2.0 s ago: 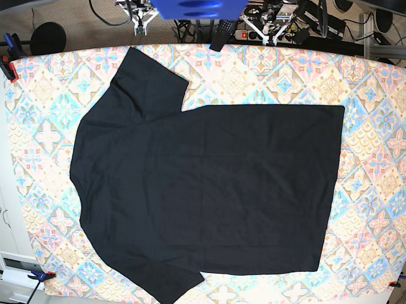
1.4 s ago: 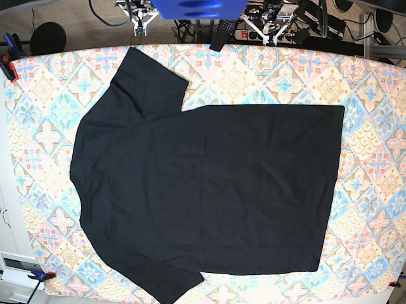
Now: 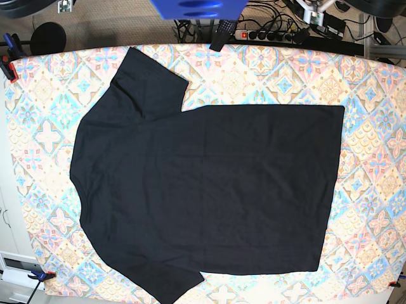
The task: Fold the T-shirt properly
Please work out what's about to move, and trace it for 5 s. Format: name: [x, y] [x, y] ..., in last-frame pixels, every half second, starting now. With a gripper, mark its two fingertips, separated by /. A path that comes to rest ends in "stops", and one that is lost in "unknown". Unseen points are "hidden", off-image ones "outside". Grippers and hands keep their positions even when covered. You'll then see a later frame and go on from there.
black T-shirt: [199, 181] [199, 181] [199, 181] [199, 181] [199, 180] [199, 180] [201, 177] [203, 175] [203, 175] [203, 175] [199, 164]
robot's left gripper: [294, 6]/[293, 6] [308, 56]/[307, 56] [317, 91]/[309, 94] [319, 92]/[314, 99] [319, 103]/[315, 111] [317, 115]/[316, 117] [319, 109]/[319, 109] [321, 106]/[321, 107] [321, 107]/[321, 107] [321, 106]/[321, 107] [316, 96]/[316, 97]
robot's right gripper: outside [55, 39]/[55, 39] [71, 41]/[70, 41] [74, 45]/[74, 45] [86, 43]/[85, 43] [86, 47]/[85, 47] [105, 63]/[94, 61] [120, 79]/[111, 74] [130, 69]/[121, 65] [147, 78]/[137, 74] [116, 55]/[116, 54]

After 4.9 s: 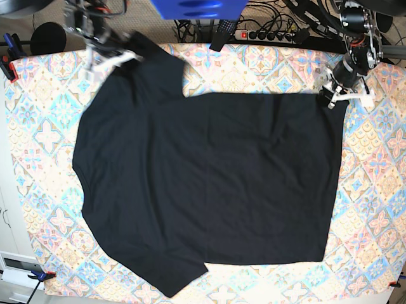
black T-shirt: [201, 170] [191, 139] [188, 150] [191, 168] [192, 172] stops
robot's left gripper: [318, 103]/[317, 103] [313, 62]/[313, 62] [321, 100]/[321, 100] [321, 138]/[321, 139] [304, 161]/[304, 161] [304, 156]/[298, 164] [317, 127]/[311, 139] [324, 110]/[320, 122] [317, 122]/[316, 135] [305, 131]/[305, 131] [305, 129]/[305, 130]
robot's right gripper: [135, 61]/[134, 60] [104, 38]/[104, 37] [102, 57]/[101, 56] [97, 119]/[97, 119] [98, 138]/[97, 137] [109, 142]/[102, 138] [111, 136]/[96, 131] [116, 124]/[97, 120] [113, 123]/[94, 119] [96, 107]/[75, 96] [101, 107]/[85, 92]

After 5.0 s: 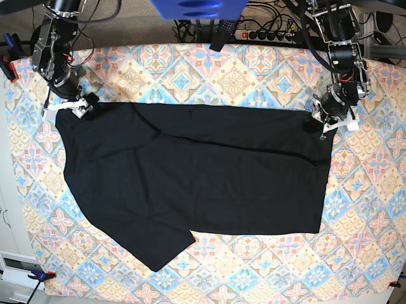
black T-shirt: [192, 173] [194, 155] [196, 138] [198, 123] stops
robot's left gripper: [305, 129]/[305, 130] [304, 121]/[304, 121] [312, 92]/[311, 92] [318, 69]/[318, 70] [313, 59]/[309, 71] [351, 80]/[347, 93] [360, 146]/[350, 157] [354, 162]/[343, 174] [335, 161]/[322, 171] [353, 158]/[342, 169] [341, 153]/[328, 162]
robot's right gripper: [101, 107]/[85, 92] [93, 112]/[89, 107] [85, 75]/[81, 71] [82, 60]/[78, 56] [84, 61]/[71, 50] [68, 75]/[50, 59] [87, 124]/[64, 112] [89, 130]/[72, 126] stops

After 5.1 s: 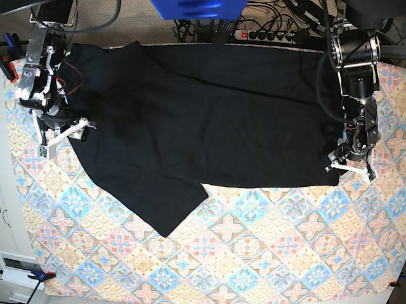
black T-shirt: [198, 123] [198, 123] [198, 123] [197, 122] [195, 119] [195, 118] [195, 116] [193, 112] [193, 106] [193, 102] [192, 102]
robot's left gripper: [334, 154]/[321, 162] [325, 160]/[312, 168] [316, 160]/[315, 161] [319, 147]/[318, 148] [328, 141]/[327, 142] [327, 138]/[326, 139] [327, 139]/[326, 140] [332, 129]/[331, 130] [345, 111]/[344, 111] [337, 110]/[335, 111] [336, 109]/[335, 110]
robot's right gripper: [89, 129]/[72, 124] [89, 129]/[72, 125] [99, 129]/[82, 126] [110, 160]/[86, 159] [104, 157]/[81, 159] [102, 153]/[92, 157] [94, 161]/[91, 162] [86, 148]/[83, 149] [73, 125]/[69, 126] [74, 134]/[60, 138] [96, 163]/[82, 168]

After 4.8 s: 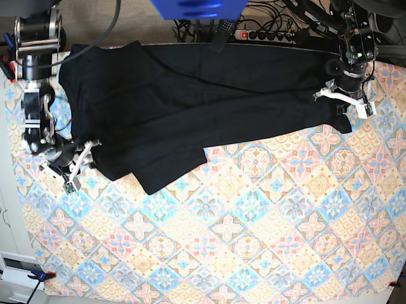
black T-shirt: [192, 102] [192, 102] [193, 102] [193, 102] [193, 102] [191, 101] [190, 99] [189, 96] [188, 94] [187, 92] [186, 89]
robot's left gripper: [335, 109]/[334, 109] [335, 109]/[334, 109] [333, 108]/[331, 108] [333, 108]/[332, 109] [333, 108]/[332, 109] [333, 108]/[332, 108] [334, 111]/[333, 111] [334, 110]/[333, 111] [333, 101]/[332, 101] [328, 91]/[327, 91] [329, 78]/[321, 81]
robot's right gripper: [94, 156]/[80, 161] [100, 151]/[86, 156] [110, 156]/[96, 161] [116, 161]/[110, 163] [107, 165]/[105, 166] [97, 151]/[94, 152] [79, 139]/[77, 140] [77, 128]/[75, 130] [70, 117]/[67, 118] [70, 107]/[68, 108] [75, 92]/[69, 97]

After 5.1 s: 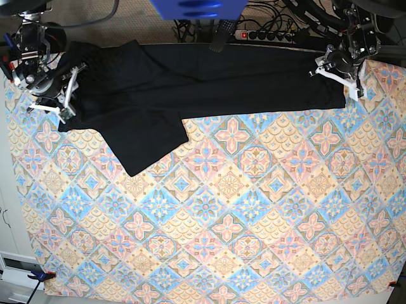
black T-shirt: [186, 89] [186, 89] [186, 89] [186, 89] [186, 89] [186, 89] [199, 88] [218, 88] [217, 89] [209, 89] [203, 89]
robot's left gripper: [330, 73]/[318, 77] [345, 71]/[330, 79] [358, 79]/[341, 83] [359, 82]/[341, 82] [351, 82]/[334, 81] [333, 76]/[316, 75] [324, 79]/[322, 79] [365, 88]/[364, 88] [343, 92]/[341, 92] [302, 89]/[300, 89] [264, 88]/[262, 88]
robot's right gripper: [72, 91]/[63, 98] [63, 110]/[51, 117] [90, 98]/[77, 107] [109, 75]/[97, 84] [110, 76]/[98, 85] [110, 78]/[97, 87] [110, 78]/[98, 87] [111, 81]/[98, 90] [109, 82]/[96, 92] [89, 88]/[76, 96] [82, 93]/[69, 100]

